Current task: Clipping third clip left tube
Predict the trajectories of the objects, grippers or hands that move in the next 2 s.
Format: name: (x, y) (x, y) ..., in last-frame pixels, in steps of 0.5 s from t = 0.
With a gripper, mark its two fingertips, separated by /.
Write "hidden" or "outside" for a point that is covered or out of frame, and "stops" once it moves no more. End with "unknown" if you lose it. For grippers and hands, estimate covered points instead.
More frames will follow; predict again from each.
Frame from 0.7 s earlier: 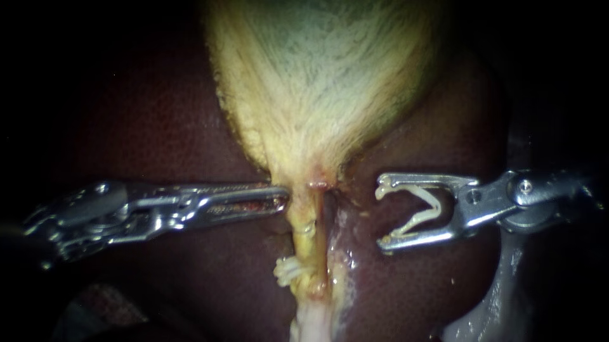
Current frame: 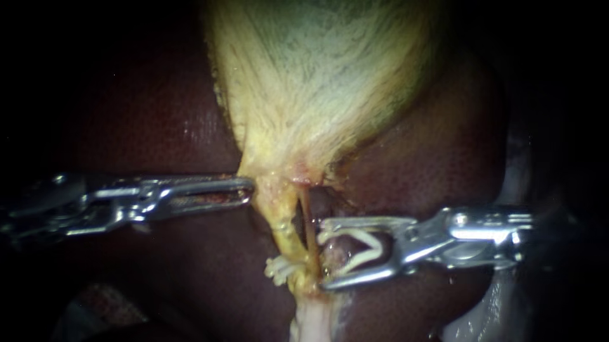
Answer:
white surgical clip: (350, 253) (316, 236) (300, 245) (283, 264) (272, 230)
right gripper: (322, 223)/(322, 286) (292, 212)/(286, 264) (278, 222)/(272, 272) (260, 242)/(256, 293) (249, 212)/(240, 250)

